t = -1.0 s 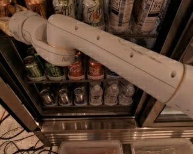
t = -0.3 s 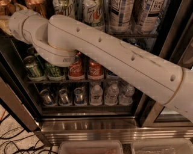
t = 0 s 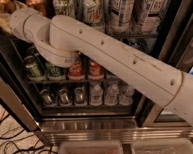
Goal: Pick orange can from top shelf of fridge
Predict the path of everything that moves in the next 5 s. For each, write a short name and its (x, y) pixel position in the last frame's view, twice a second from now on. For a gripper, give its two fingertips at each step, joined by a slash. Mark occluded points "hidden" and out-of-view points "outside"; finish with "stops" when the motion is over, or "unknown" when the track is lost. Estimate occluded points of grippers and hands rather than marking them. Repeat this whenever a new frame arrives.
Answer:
orange can: (5, 10) (4, 9) (2, 8) (0, 9) (1, 13) (2, 18) (4, 23) (7, 28) (12, 33) (16, 38) (24, 43)
robot gripper: (0, 16)/(9, 4) (0, 14)/(7, 2) (0, 14)/(6, 1) (0, 15)/(3, 2) (0, 21)/(3, 6) (0, 27)/(4, 11) (0, 33)/(6, 15) (0, 38)/(9, 20) (1, 43)/(13, 25) (2, 49)/(17, 29) (9, 54)/(26, 33)

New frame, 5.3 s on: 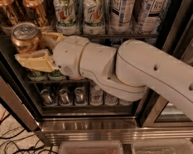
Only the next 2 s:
orange can: (30, 47) (42, 50) (53, 52) (63, 56) (69, 59)
robot gripper: (16, 57)/(33, 36) (28, 59)/(44, 40) (40, 60)/(55, 43) (49, 62)/(64, 46) (55, 66)/(71, 50)

